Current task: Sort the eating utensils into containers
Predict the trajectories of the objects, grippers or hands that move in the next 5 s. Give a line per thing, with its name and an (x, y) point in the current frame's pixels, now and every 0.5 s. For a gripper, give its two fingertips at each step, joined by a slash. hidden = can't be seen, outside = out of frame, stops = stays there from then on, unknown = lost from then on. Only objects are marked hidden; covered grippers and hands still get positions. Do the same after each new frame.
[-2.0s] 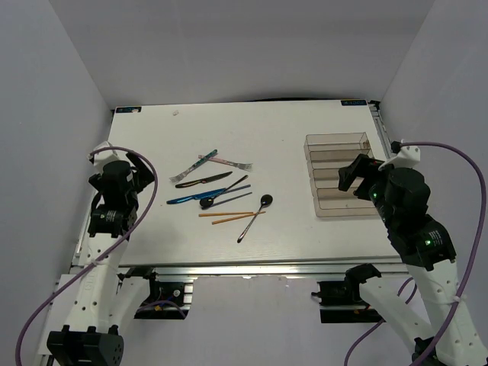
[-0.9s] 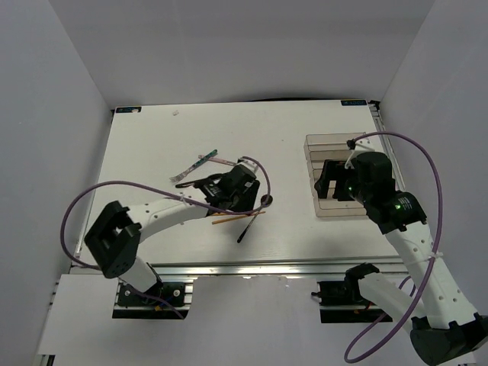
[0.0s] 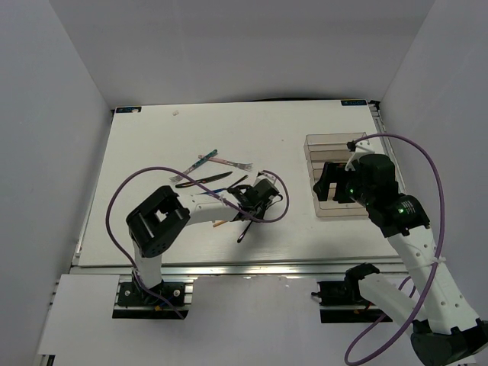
black spoon with shiny handle: (256, 217) (260, 221) (292, 196) (336, 182) (351, 182) (345, 197) (345, 203) stops
robot's left gripper: (256, 214)/(259, 215) (261, 218)/(261, 218) (295, 194)/(295, 194) (344, 179)/(344, 179) (362, 178)/(362, 178) (349, 195)/(349, 195) (343, 180)/(352, 201) (221, 132)/(247, 131) (211, 172)/(225, 176) (225, 182)/(231, 185) (227, 186)/(231, 187)
robot's right gripper: (315, 187)/(340, 186) (316, 186)/(342, 185) (341, 171)/(369, 176) (348, 173)/(378, 178) (348, 175)/(378, 179) (342, 180)/(371, 182) (342, 179)/(371, 181) (318, 176)/(344, 177) (295, 182)/(317, 183) (297, 187)/(320, 187) (298, 188)/(321, 187)

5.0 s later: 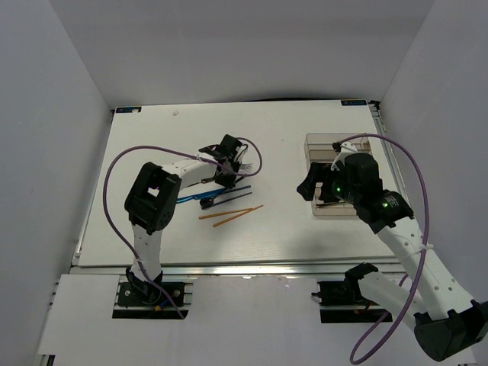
black spoon: (223, 192) (224, 194) (238, 186) (271, 176) (286, 174) (308, 175) (341, 198) (347, 204) (343, 207) stops
robot's left gripper: (227, 186)/(231, 187) (229, 185)/(229, 185) (232, 174)/(232, 174) (279, 163)/(279, 163) (293, 165)/(293, 165) (273, 155)/(296, 152) (213, 157)/(240, 154) (193, 173)/(221, 173) (188, 177)/(215, 178) (217, 195)/(240, 204) (233, 211)/(243, 217)
robot's right gripper: (298, 188)/(321, 187) (299, 188)/(321, 187) (296, 188)/(318, 189) (281, 184)/(297, 185) (285, 183)/(291, 183) (299, 181)/(299, 181) (345, 195)/(345, 195) (346, 199)/(347, 202) (340, 178)/(350, 196) (320, 167)/(341, 175) (315, 177)/(336, 181)

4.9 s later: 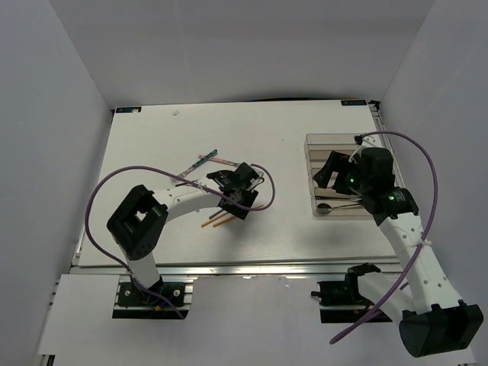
orange chopstick: (238, 216) (240, 216) (247, 222) (272, 188) (293, 172) (309, 171) (346, 181) (349, 181) (346, 186) (343, 187) (342, 185)
robot's left gripper: (232, 210)/(243, 216) (238, 216)/(242, 219) (247, 222)/(247, 222) (275, 183)/(275, 183) (293, 175)/(293, 175) (259, 157)/(285, 156) (199, 161)/(228, 158) (193, 177)/(221, 177) (191, 180)/(219, 182) (203, 190)/(228, 195) (211, 212)/(227, 216)
robot's right gripper: (315, 176)/(337, 181) (316, 174)/(337, 178) (314, 168)/(335, 172) (295, 190)/(308, 191) (279, 195)/(285, 194) (298, 182)/(299, 182) (326, 179)/(327, 180) (329, 182)/(329, 182) (330, 174)/(332, 185) (322, 149)/(330, 169) (302, 161)/(320, 171)

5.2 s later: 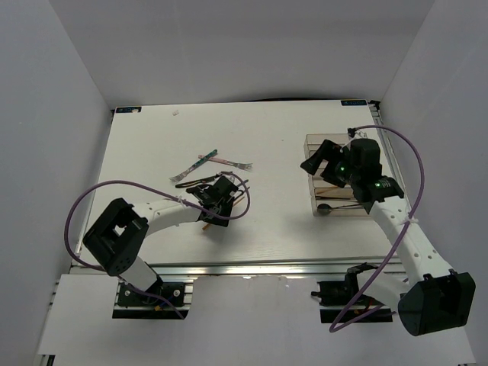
orange chopstick: (223, 213) (226, 212) (234, 214) (257, 218) (286, 209) (310, 189) (337, 169) (342, 179) stops
robot's left gripper: (209, 217)/(223, 221) (213, 223)/(221, 225) (228, 229)/(229, 229) (252, 232)/(252, 233) (281, 221)/(282, 221) (276, 204)/(295, 210) (229, 185)/(256, 190) (205, 192)/(231, 197) (200, 192)/(226, 196) (218, 207)/(232, 209) (231, 210)/(231, 210)
robot's right gripper: (302, 164)/(321, 173) (305, 166)/(324, 174) (306, 166)/(325, 173) (300, 187)/(316, 196) (285, 192)/(300, 201) (288, 194)/(288, 194) (336, 166)/(336, 167) (344, 168)/(346, 176) (347, 156)/(352, 176) (328, 154)/(343, 167) (325, 158)/(341, 169)

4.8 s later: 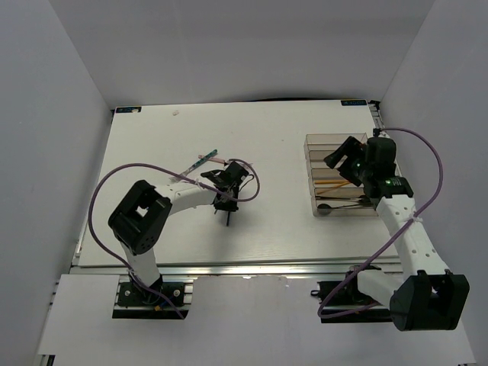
blue-grey chopstick: (231, 201) (249, 211) (274, 202) (300, 190) (329, 179) (342, 176) (346, 177) (342, 179) stops
blue-grey chopstick: (226, 193) (226, 193) (226, 193) (226, 193) (226, 193) (226, 193) (226, 193) (226, 193) (226, 193) (239, 197) (267, 207)
robot's left gripper: (227, 209)/(231, 209) (243, 217)/(243, 217) (272, 215)/(272, 215) (277, 209)/(285, 211) (227, 177)/(252, 178) (215, 188)/(240, 191) (214, 188)/(239, 192) (219, 185)/(237, 189) (226, 184)/(236, 186) (239, 189)/(239, 189) (275, 195)/(275, 195)
robot's right gripper: (326, 159)/(342, 170) (308, 168)/(323, 179) (285, 188)/(297, 197) (280, 195)/(280, 195) (336, 174)/(336, 174) (352, 173)/(352, 173) (350, 163)/(354, 178) (350, 148)/(360, 167) (338, 155)/(353, 169) (330, 161)/(344, 174) (299, 174)/(310, 185)

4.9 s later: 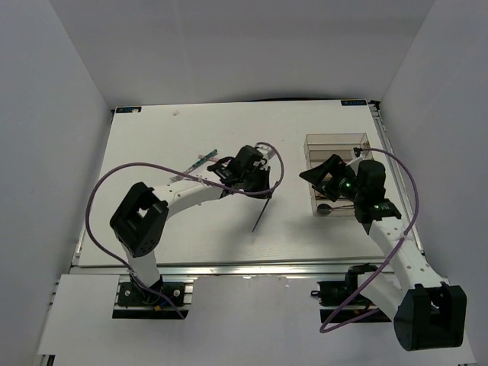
blue-grey chopstick: (265, 207) (278, 209) (303, 195) (332, 179) (343, 177) (340, 182) (340, 182) (340, 182) hidden hidden hidden
robot's left gripper: (270, 196)/(270, 196) (291, 198)/(291, 198) (274, 187)/(295, 192) (226, 179)/(251, 185) (217, 186)/(243, 192) (204, 180)/(230, 183) (182, 172)/(207, 171) (187, 174)/(211, 176) (185, 196)/(207, 200) (182, 196)/(204, 200) (198, 205)/(218, 209)
robot's right gripper: (301, 174)/(312, 185) (285, 186)/(293, 193) (302, 181)/(303, 181) (363, 171)/(363, 172) (362, 164)/(365, 174) (366, 155)/(372, 174) (342, 150)/(356, 164) (313, 162)/(330, 170) (288, 181)/(305, 184) (282, 185)/(298, 186) (283, 183)/(300, 185)

